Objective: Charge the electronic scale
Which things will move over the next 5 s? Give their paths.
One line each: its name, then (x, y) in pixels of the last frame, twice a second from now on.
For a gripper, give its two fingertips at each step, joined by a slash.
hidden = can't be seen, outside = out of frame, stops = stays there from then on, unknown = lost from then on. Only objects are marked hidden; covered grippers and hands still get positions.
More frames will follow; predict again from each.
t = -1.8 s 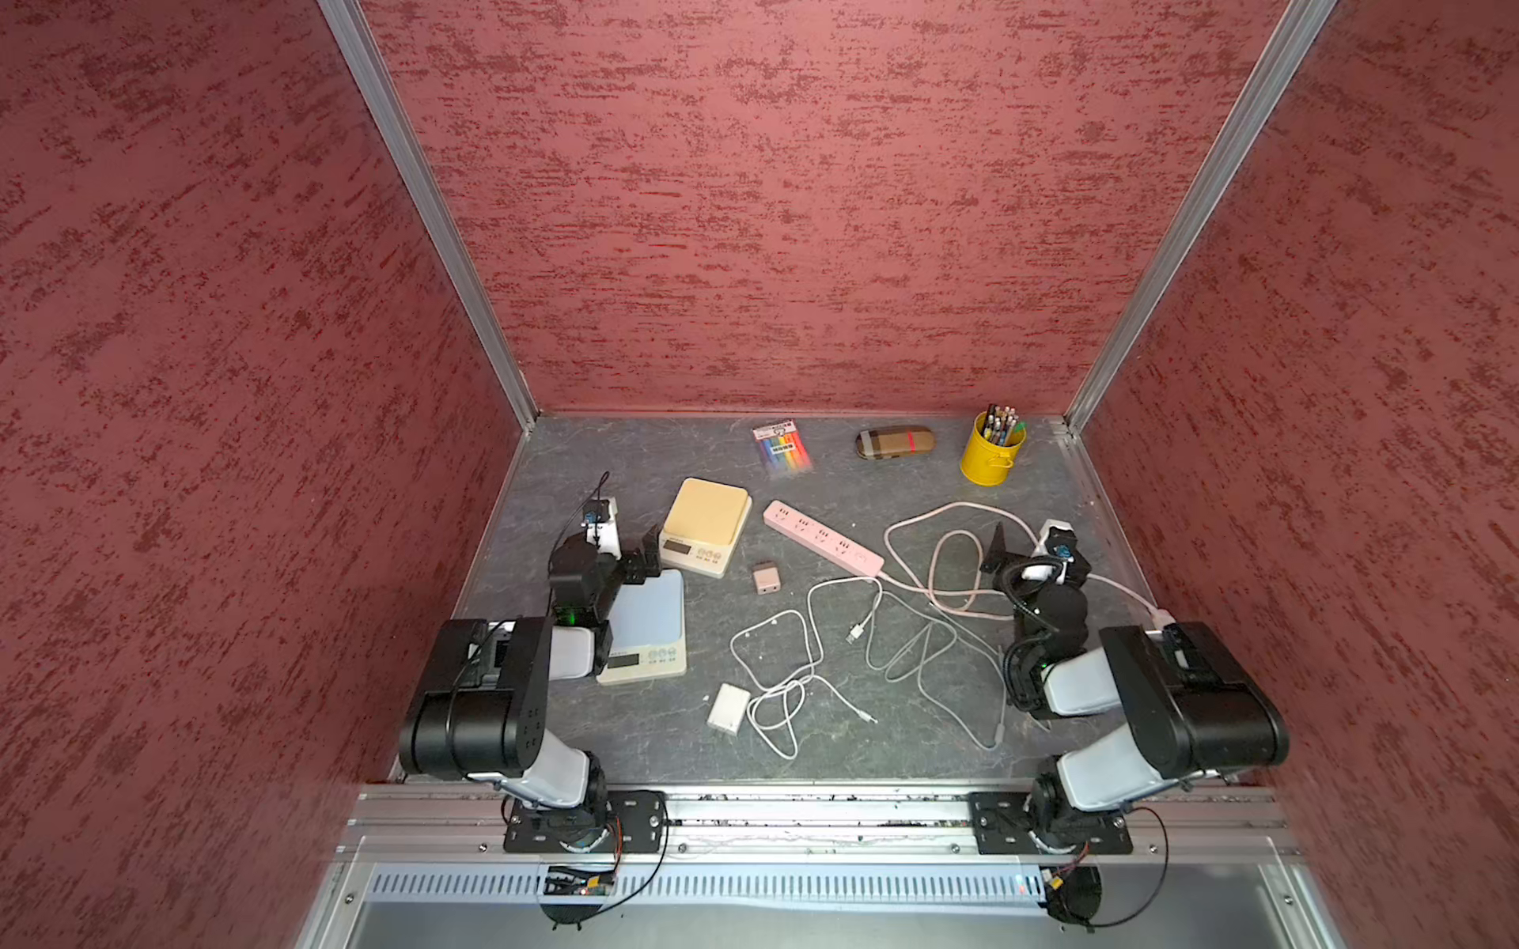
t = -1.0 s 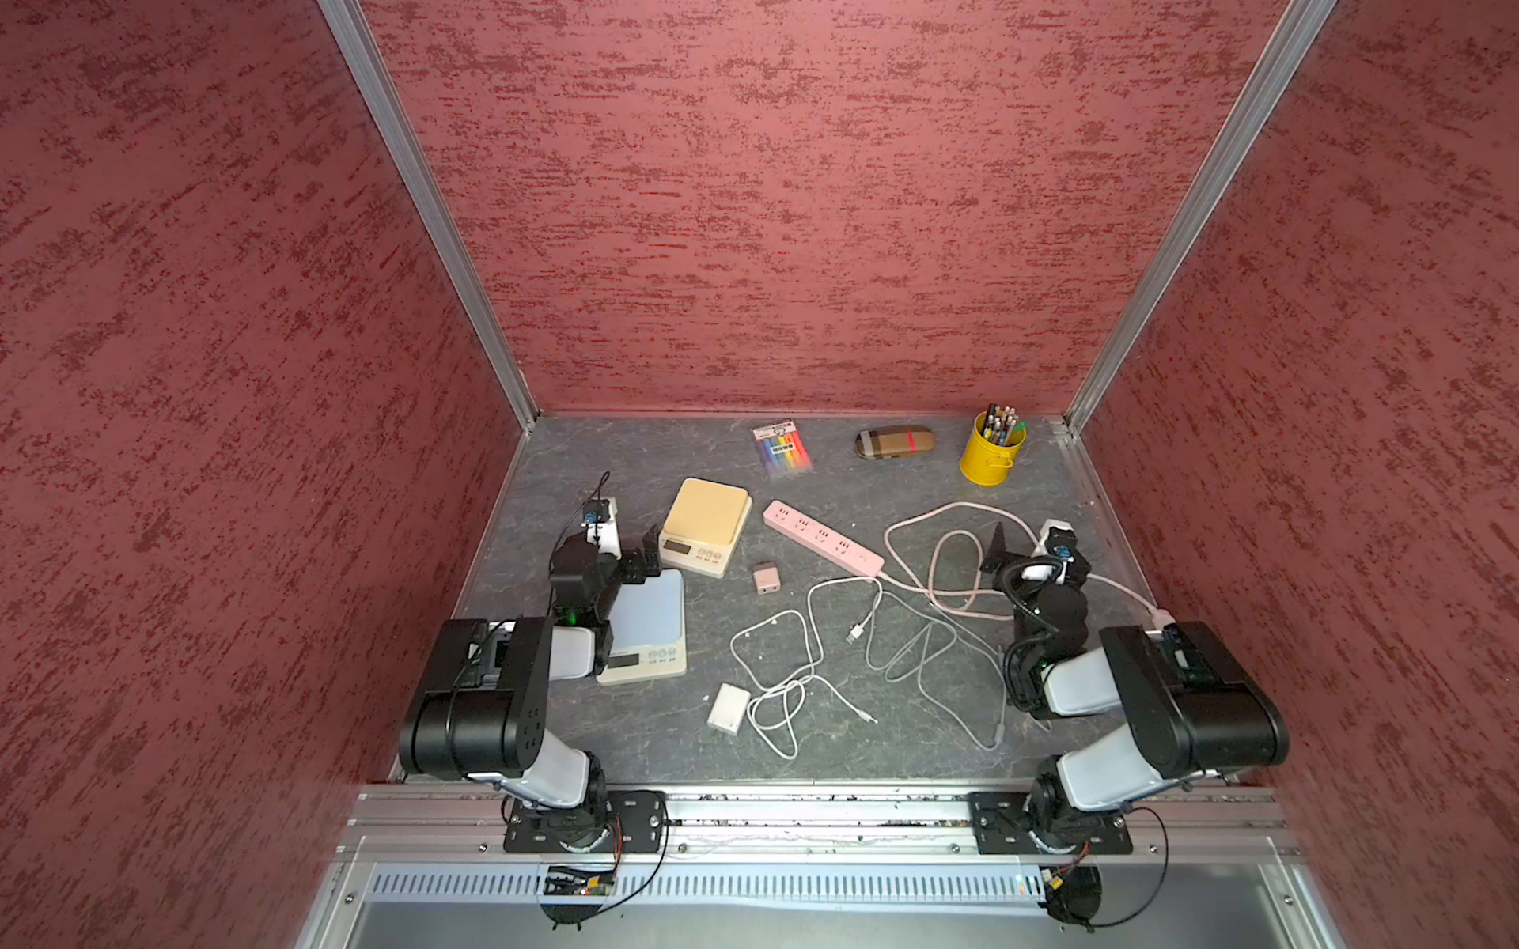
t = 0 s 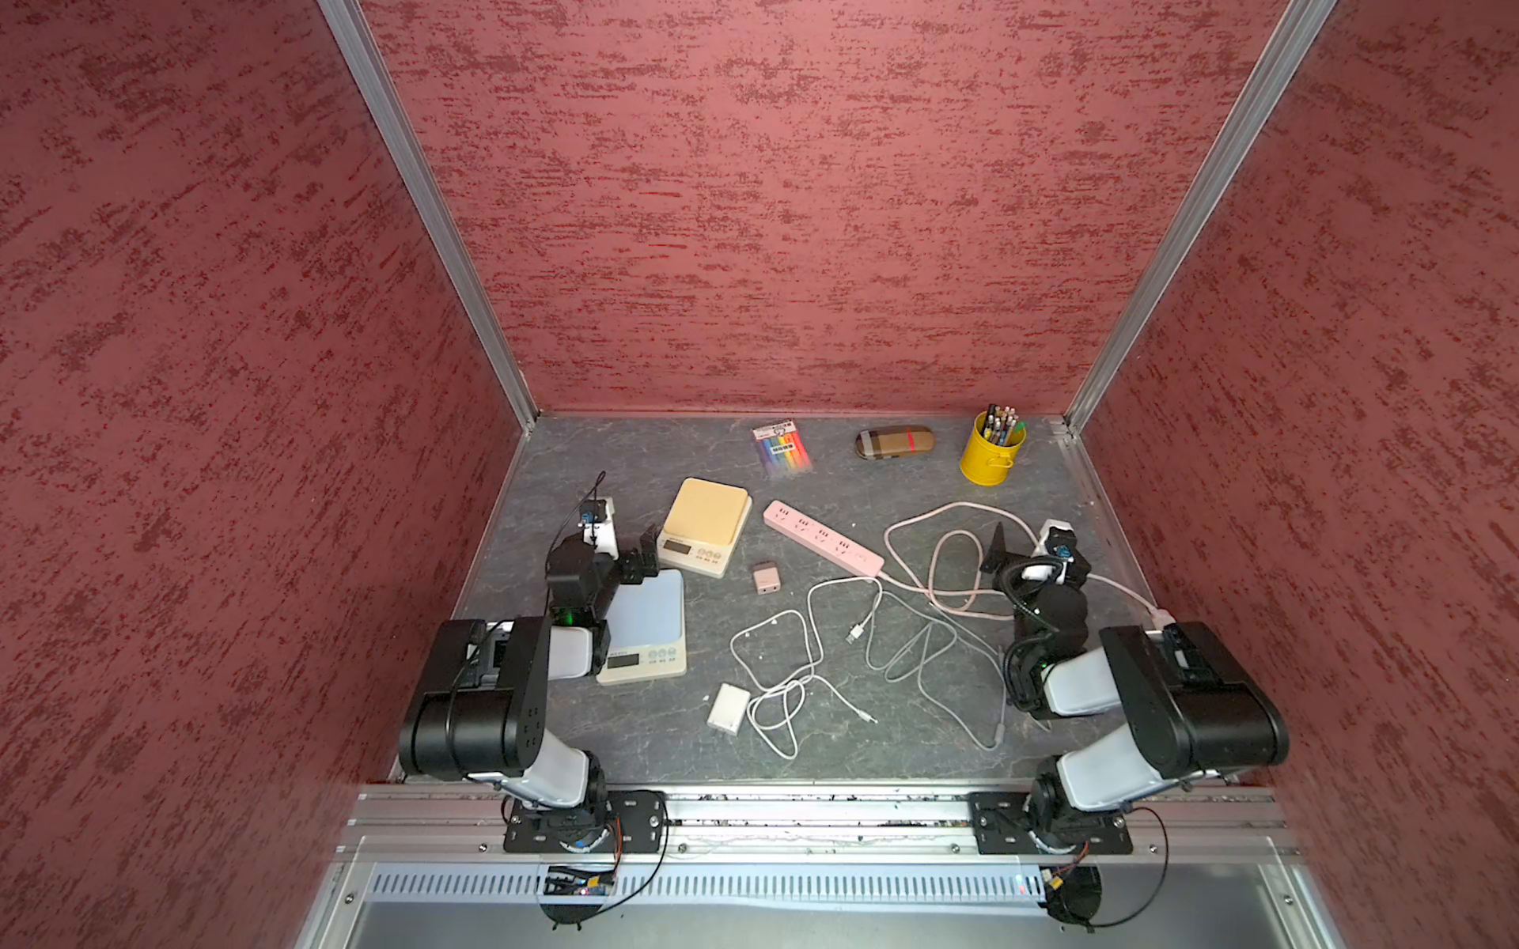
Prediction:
pink charger cube: (767, 577) hidden hidden hidden hidden hidden hidden hidden hidden hidden (812, 530)
robot's left gripper: (599, 527)/(653, 527) (595, 489)/(652, 487) (647, 510)/(701, 508) (665, 528)/(713, 522) (660, 530)/(708, 523) (762, 515)/(798, 562) (809, 520)/(822, 571) (819, 536)/(825, 586) (822, 545)/(824, 566) (816, 530)/(821, 545) (809, 528)/(814, 543)
robot's right gripper: (1003, 526)/(1061, 539) (1012, 463)/(1065, 477) (785, 529)/(827, 525) (742, 577)/(779, 567) (761, 583)/(780, 576) (818, 524)/(836, 514) (818, 564)/(831, 555) (814, 558)/(827, 551) (811, 562)/(824, 557) (808, 513)/(837, 509) (802, 510)/(832, 516)

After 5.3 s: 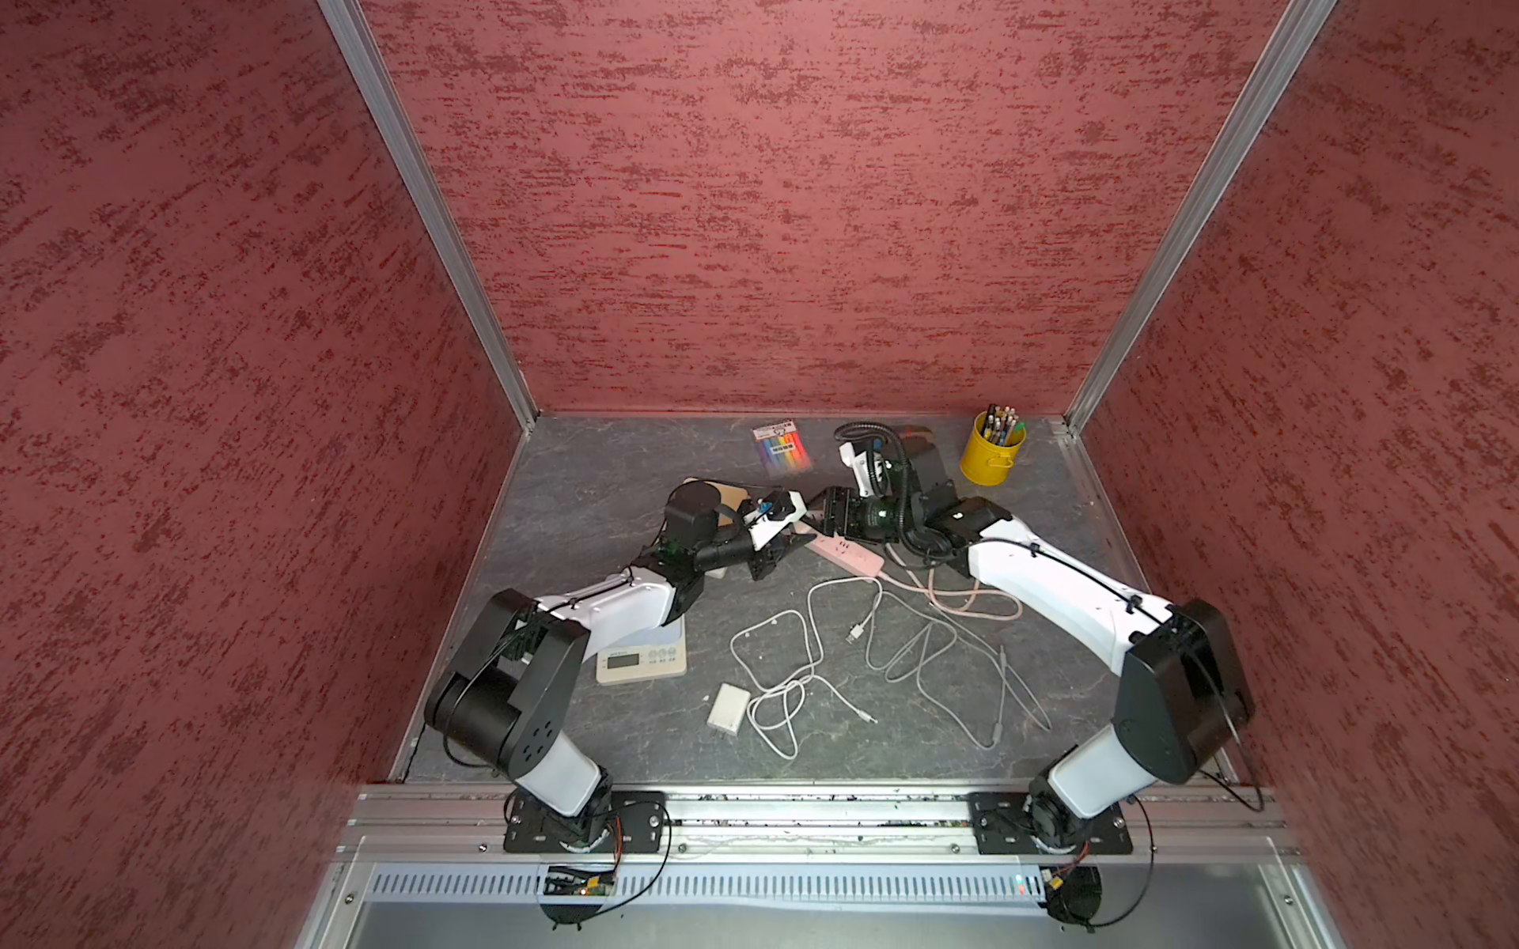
robot's left gripper: (808, 520)/(814, 534) (794, 498)/(821, 547) (764, 448)/(802, 457) (774, 503)/(804, 504) (768, 539)/(797, 540) (762, 531)/(793, 531) stops
robot's right gripper: (796, 514)/(822, 520) (796, 523)/(812, 527) (853, 553)/(872, 561) (875, 573)/(894, 581) (886, 555)/(905, 561) (882, 517)/(903, 523) (820, 510)/(840, 513) (807, 512)/(827, 516) (801, 518)/(821, 521) (799, 523)/(819, 525) (801, 530)/(820, 532)

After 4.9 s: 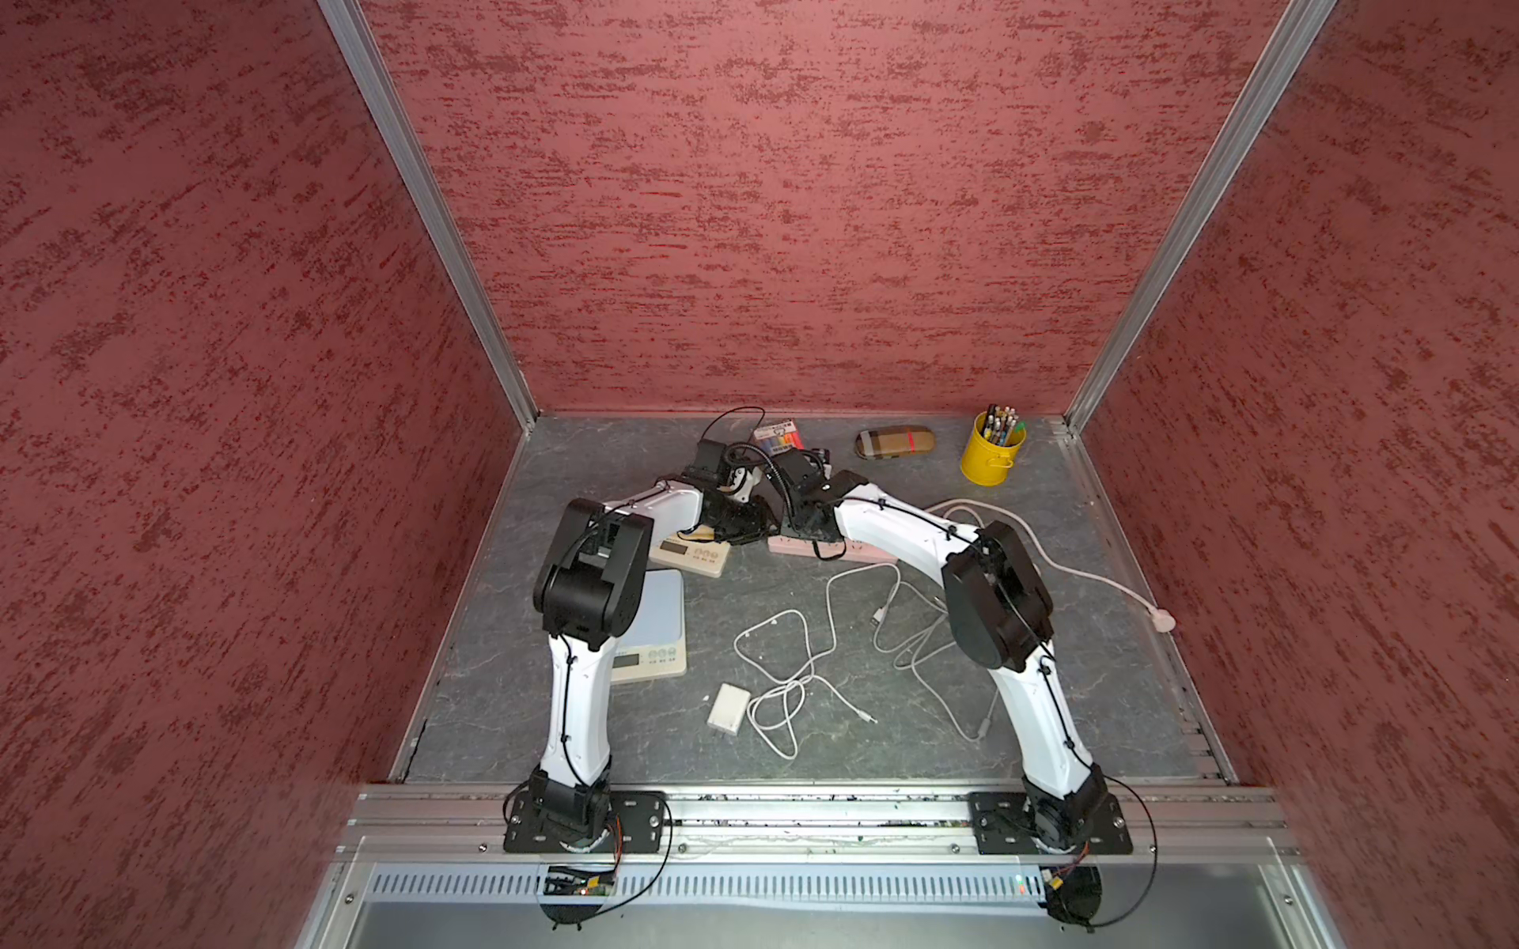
robot's left gripper: (767, 534)/(781, 530) (760, 526)/(782, 522) (769, 529)/(794, 532) (805, 566)/(829, 573) (804, 569)/(828, 576) (801, 571)/(825, 578) (799, 572)/(823, 579) (833, 592)/(855, 602) (854, 595)/(875, 607) (829, 599)/(851, 608) (816, 570)/(837, 578)
robot's right gripper: (801, 530)/(820, 532) (790, 520)/(817, 521) (829, 518)/(852, 520) (891, 577)/(899, 579) (881, 558)/(895, 560) (883, 573)/(901, 576) (885, 570)/(905, 574) (923, 594)/(943, 602) (895, 589)/(912, 594) (892, 577)/(893, 577) (900, 530)/(900, 530)

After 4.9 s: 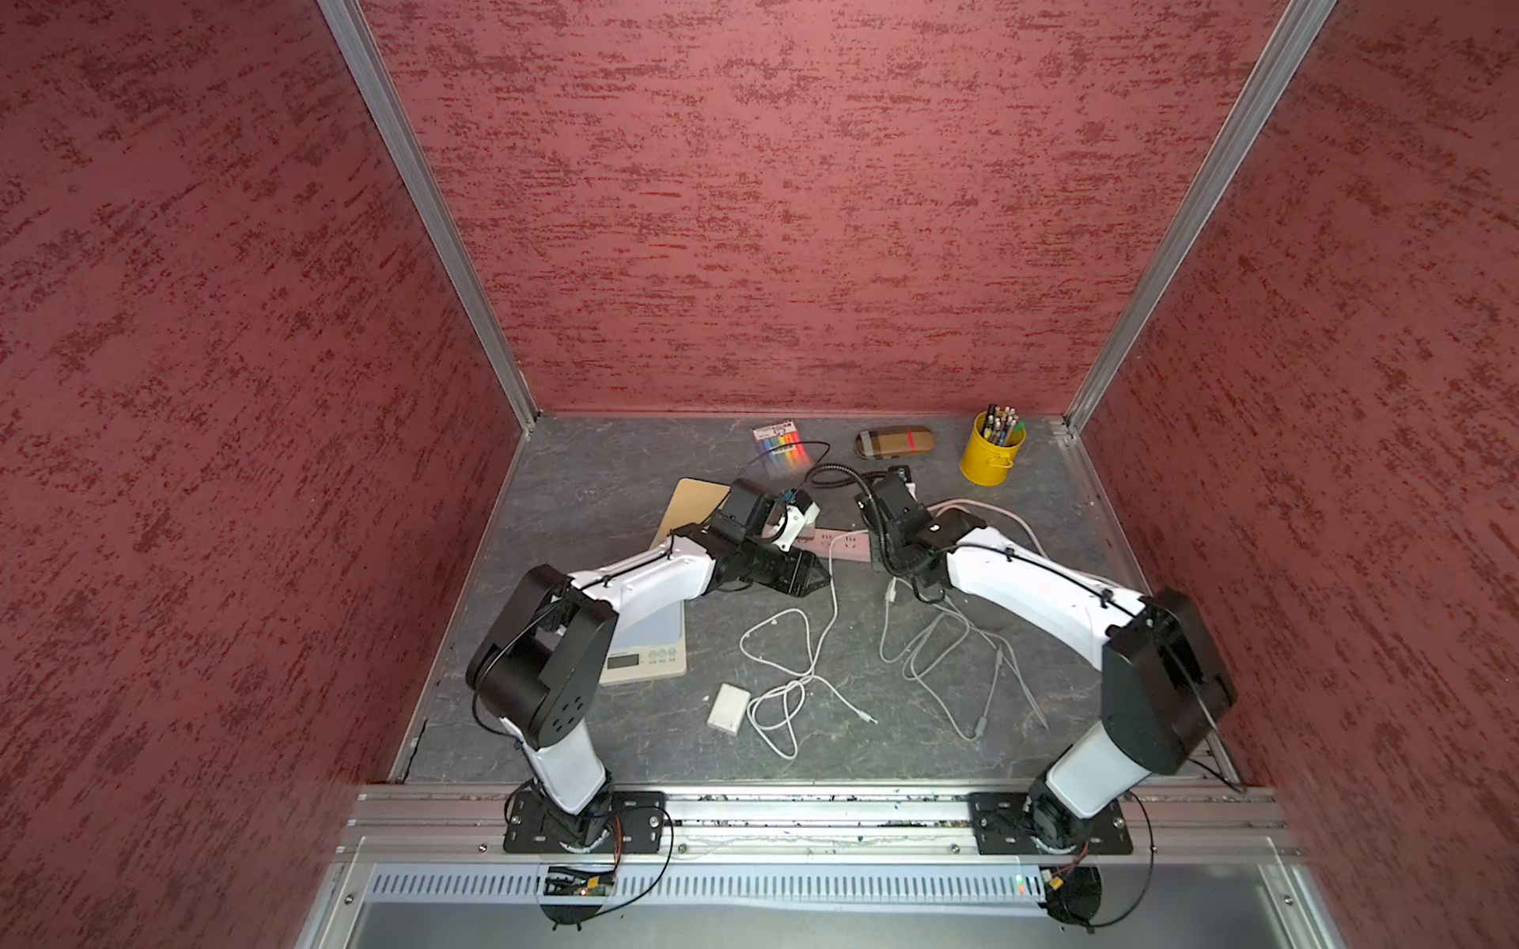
light grey cable: (954, 657) (926, 641) stops
robot's left gripper: (809, 573)/(830, 581) (865, 578)/(885, 589) (821, 571)/(843, 583) (823, 556)/(833, 566) (828, 566)/(830, 567) (803, 554)/(806, 556) (801, 567)/(804, 570) (775, 537)/(802, 563) (785, 526)/(791, 531) (800, 532)/(803, 536) (802, 535)/(803, 536)
robot's right gripper: (900, 542)/(900, 542) (892, 520)/(892, 520) (878, 525)/(878, 525) (851, 503)/(851, 503) (844, 501)/(844, 501) (822, 538)/(845, 550) (790, 544)/(805, 555) (788, 531)/(790, 533) (794, 518)/(796, 519) stops

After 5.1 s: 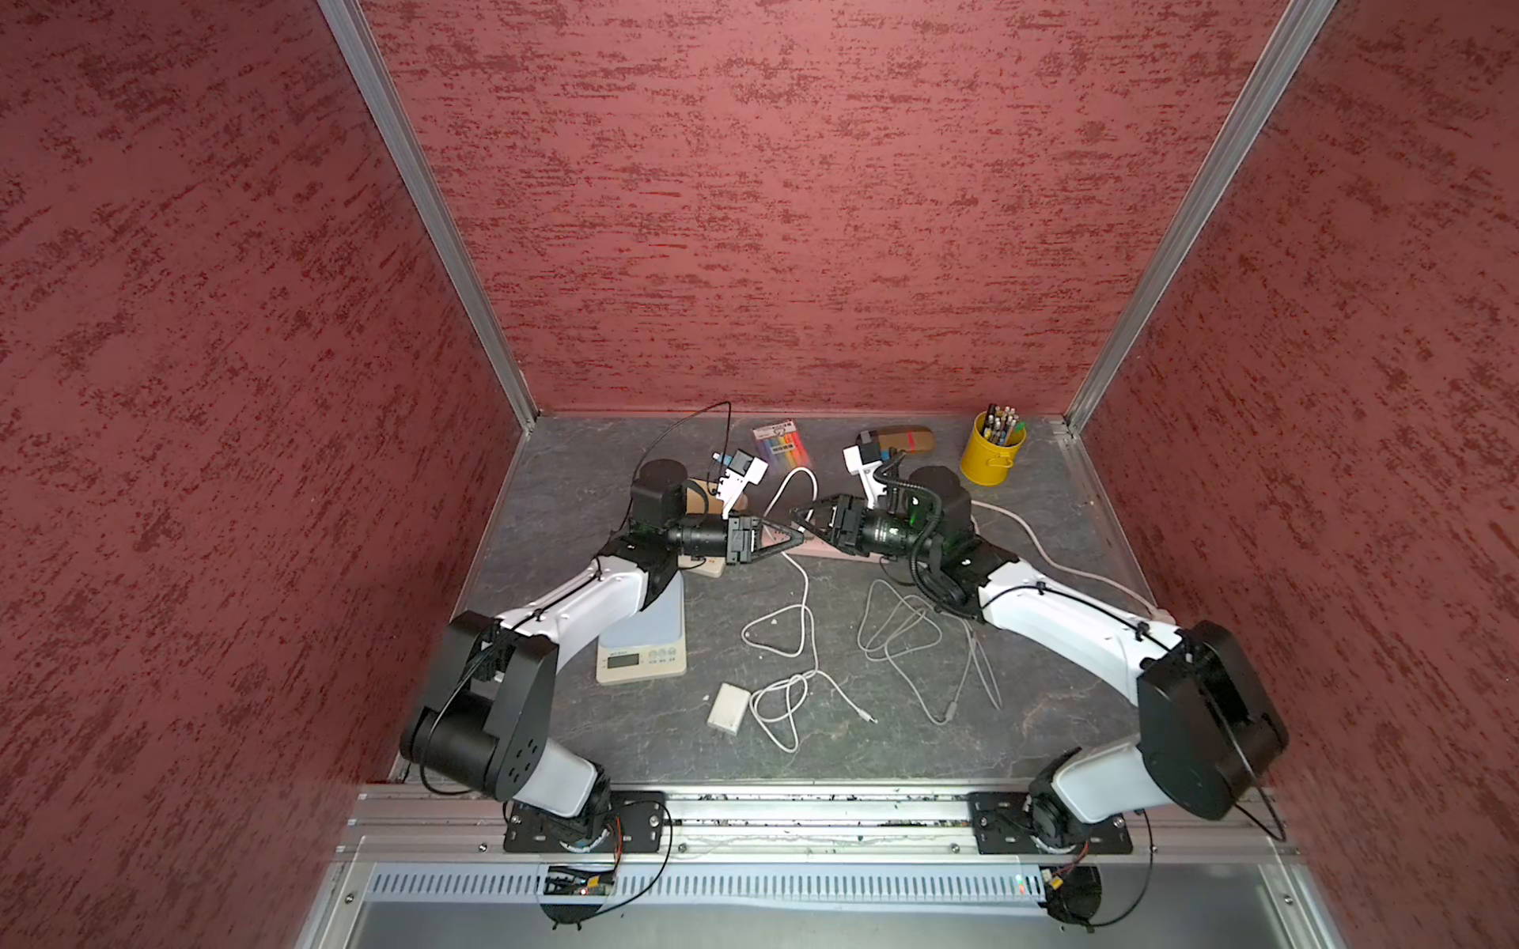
robot's left gripper: (801, 538)/(801, 538) (806, 560)/(809, 563) (795, 565)/(799, 569) (804, 570)/(808, 574) (768, 530)/(795, 550) (827, 514)/(828, 514) (845, 479)/(845, 479) (792, 495)/(810, 507) (839, 504)/(855, 529) (852, 497)/(852, 497) (884, 525)/(885, 525)
robot's right gripper: (790, 511)/(800, 517) (796, 527)/(810, 543) (802, 549)/(809, 556) (797, 559)/(798, 560) (803, 553)/(804, 553) (829, 576)/(830, 576) (847, 560)/(848, 561) (869, 551)/(871, 552) (868, 549)/(869, 550) (866, 547)/(868, 548) (867, 508)/(868, 508)

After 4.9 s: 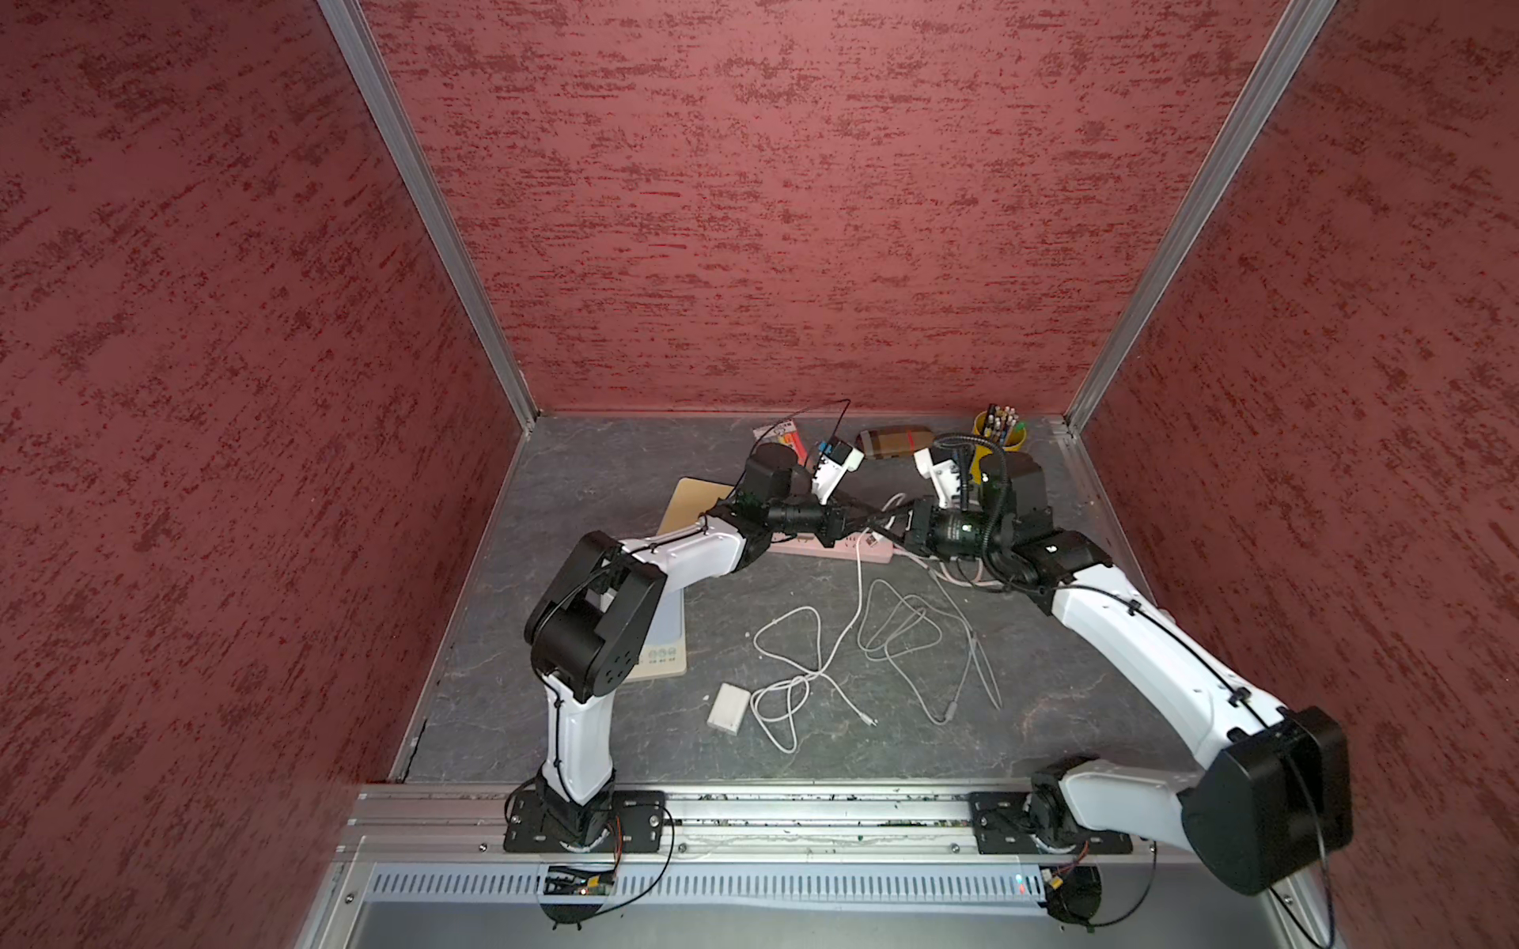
robot's left gripper: (878, 514)/(878, 514) (842, 504)/(852, 507) (853, 521)/(863, 524) (886, 587)/(899, 594) (823, 541)/(845, 550) (763, 510)/(783, 506) (777, 521)/(795, 516) (785, 526)/(801, 521) stops
robot's right gripper: (868, 523)/(869, 523) (869, 506)/(870, 507) (900, 484)/(900, 485) (910, 444)/(910, 445) (868, 466)/(869, 467) (812, 495)/(814, 496) stops

